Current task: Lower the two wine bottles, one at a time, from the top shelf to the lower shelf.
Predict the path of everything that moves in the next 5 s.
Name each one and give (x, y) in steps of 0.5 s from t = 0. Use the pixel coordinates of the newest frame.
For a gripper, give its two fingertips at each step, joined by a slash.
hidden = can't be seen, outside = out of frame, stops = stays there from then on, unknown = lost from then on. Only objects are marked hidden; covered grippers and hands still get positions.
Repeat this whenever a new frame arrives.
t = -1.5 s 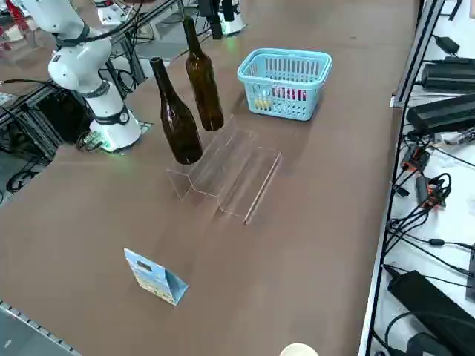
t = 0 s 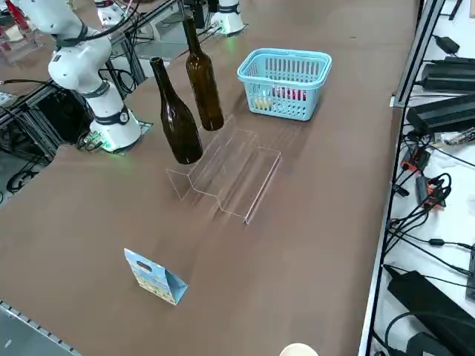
slim dark wine bottle: (203, 79) (203, 79) (203, 79) (203, 79) (203, 79) (203, 79) (206, 79) (216, 79) (230, 86) (248, 99) (266, 112)
gripper: (199, 28)/(214, 12) (191, 31)/(205, 17) (188, 37)/(201, 24) (187, 41)/(199, 29) (187, 42)/(197, 31) (186, 44)/(195, 34) (187, 43)/(193, 37) (193, 43)/(198, 36) (220, 48)/(224, 41) (248, 66)/(250, 60) (254, 77)/(256, 70)

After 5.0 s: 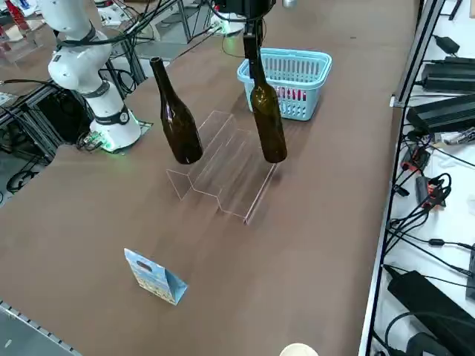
slim dark wine bottle: (266, 112) (262, 117) (259, 121) (255, 126) stops
gripper: (254, 77)/(256, 70) (254, 84)/(256, 77) (251, 92)/(253, 85) (246, 93)/(248, 86) (245, 94)/(248, 87) (245, 95)/(248, 85) (246, 92)/(250, 74) (244, 65)/(248, 49) (212, 40)/(220, 25) (175, 57)/(187, 40) (160, 68)/(172, 48)

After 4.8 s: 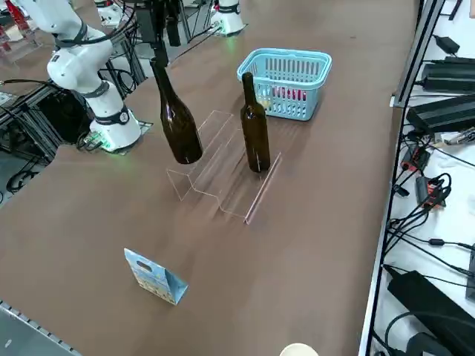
gripper: (164, 65)/(177, 46) (156, 71)/(169, 52) (156, 78)/(169, 59) (157, 81)/(169, 63) (157, 83)/(168, 66) (157, 83)/(167, 68) (155, 85)/(164, 71) (155, 86)/(163, 73) (155, 85)/(162, 76) stops

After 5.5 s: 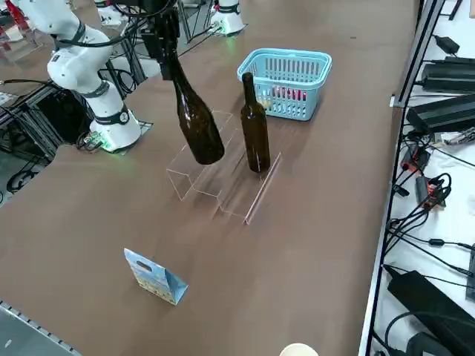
wide dark wine bottle: (196, 116) (212, 123) (228, 130) (238, 140) (243, 152) (242, 157) (240, 161) (237, 164) stops
gripper: (170, 78)/(175, 71) (192, 86)/(196, 78) (212, 94)/(213, 86) (222, 108)/(223, 99) (227, 124)/(228, 114) (226, 135)/(226, 125) (225, 141)/(226, 130) (222, 141)/(222, 130) (220, 142)/(221, 132) (220, 145)/(221, 131) (220, 146)/(222, 120)

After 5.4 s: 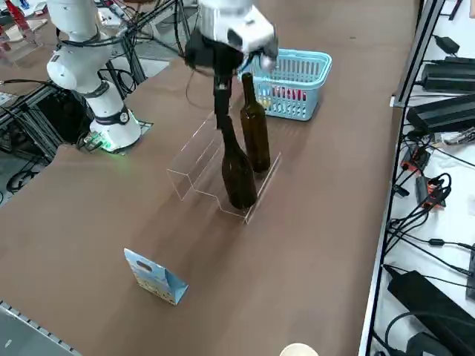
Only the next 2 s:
gripper: (221, 126)/(223, 101) (224, 55)/(232, 36) (207, 11)/outside (205, 15)/(219, 0) (201, 22)/(214, 8)

